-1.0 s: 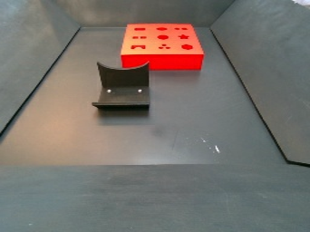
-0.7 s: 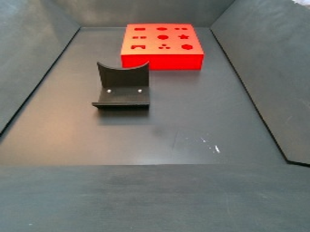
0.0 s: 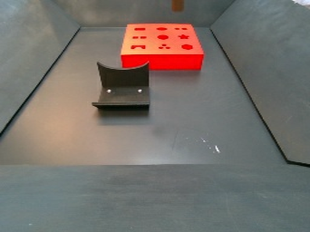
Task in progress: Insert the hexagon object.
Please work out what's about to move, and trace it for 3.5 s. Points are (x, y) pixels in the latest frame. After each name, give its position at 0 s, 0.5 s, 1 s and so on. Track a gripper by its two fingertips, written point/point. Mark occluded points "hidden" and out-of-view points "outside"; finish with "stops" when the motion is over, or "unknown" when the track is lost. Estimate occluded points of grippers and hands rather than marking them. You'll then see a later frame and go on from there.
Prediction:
brown hexagonal peg: (178, 1) (184, 11) (184, 16) (192, 18) (189, 25) (189, 32) (187, 42) (186, 45)
robot gripper: outside (177, 2)/(192, 4) (178, 7)/(193, 10) (186, 9)/(201, 14) (182, 18)/(196, 22) (182, 25)/(195, 29) (181, 37)/(193, 41) (181, 39)/(193, 43)

